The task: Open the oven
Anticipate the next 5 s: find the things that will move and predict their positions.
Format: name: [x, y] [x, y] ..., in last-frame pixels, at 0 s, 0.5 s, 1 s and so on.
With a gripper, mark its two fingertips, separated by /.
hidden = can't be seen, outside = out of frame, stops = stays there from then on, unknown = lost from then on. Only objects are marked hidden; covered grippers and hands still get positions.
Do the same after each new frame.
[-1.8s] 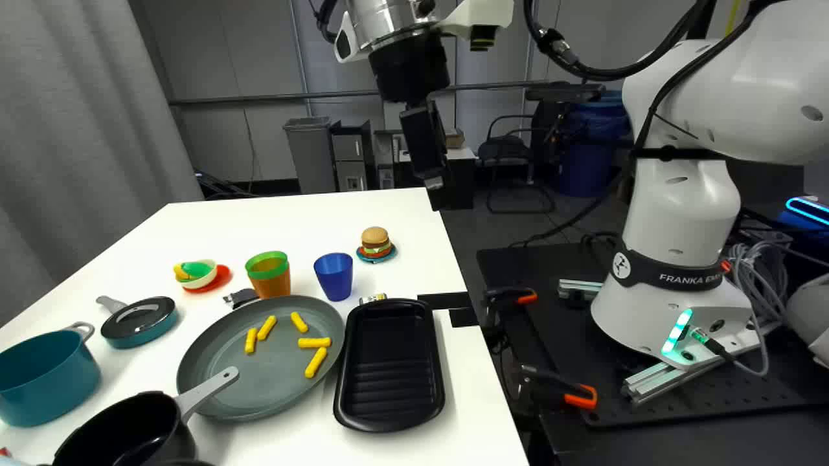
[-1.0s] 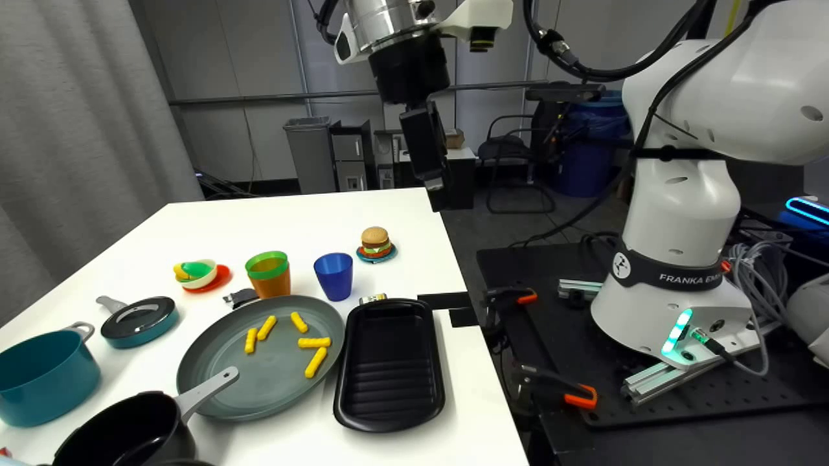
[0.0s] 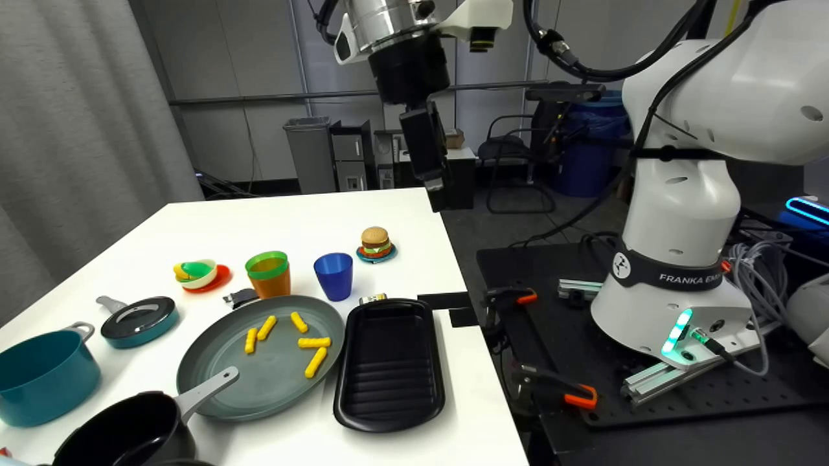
gripper: [444, 185]/[443, 208] [436, 185]/[433, 207] [413, 192]/[408, 218] [396, 201]/[390, 229] [370, 211]/[358, 243] [342, 237]/[316, 278] [312, 256]/[272, 302] [290, 278]/[241, 331] [276, 297]/[222, 358] [264, 315]/[205, 383] [256, 328]/[195, 401]

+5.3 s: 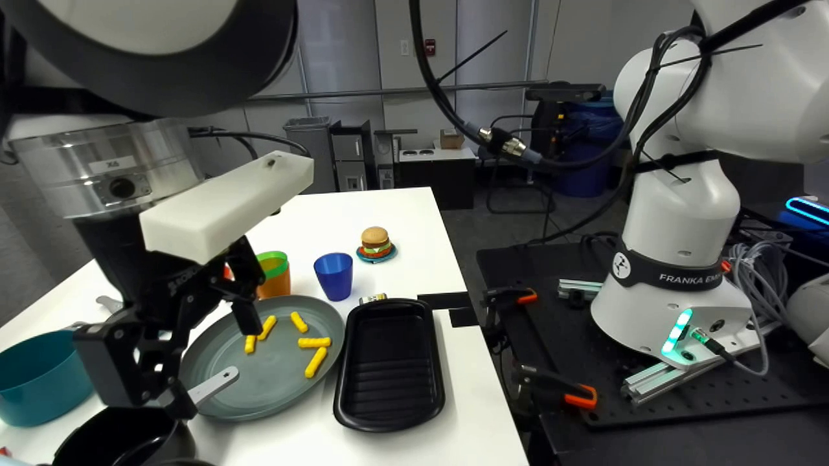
light blue toy oven: hidden hidden hidden hidden hidden hidden hidden hidden [16, 462] [49, 459] [97, 456]
clear oven door with blue handle: hidden hidden hidden hidden hidden hidden hidden hidden hidden [182, 457] [225, 440]
gripper: [251, 334]/[190, 410] [246, 346]/[183, 427] [245, 355]/[182, 443] [243, 360]/[178, 453] [236, 367]/outside [241, 375]/outside [251, 385]/outside [250, 386]/outside [253, 378]/outside [267, 358]/[212, 439] [282, 343]/[231, 411]

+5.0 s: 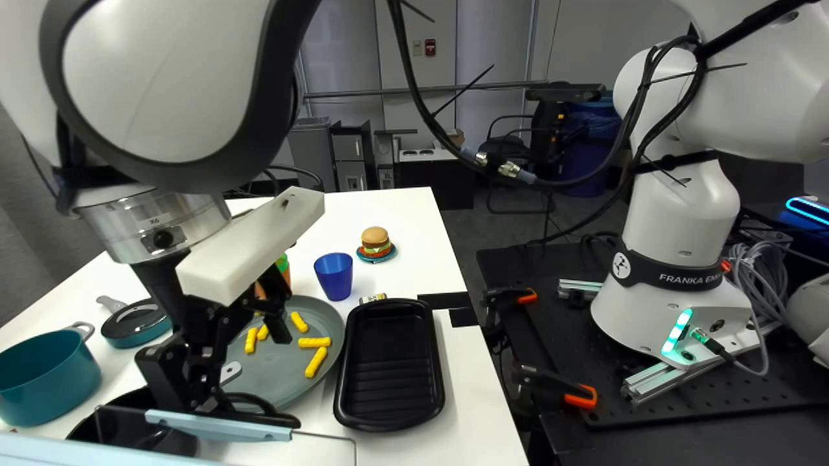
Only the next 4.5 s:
light blue toy oven: [97, 456] [121, 453] [146, 451] [164, 448] [170, 446] [177, 444] [179, 441] stops
clear oven door with blue handle: [225, 440] [231, 431] [236, 423] [242, 414] [247, 406] [253, 398] [258, 392] [263, 388] stops
gripper: [282, 343]/[231, 411] [289, 340]/[240, 401] [293, 343]/[245, 395] [293, 360]/[251, 393] [295, 362]/[257, 383] [300, 364]/[264, 380] [304, 364]/[269, 377] [309, 363]/[275, 374] stops

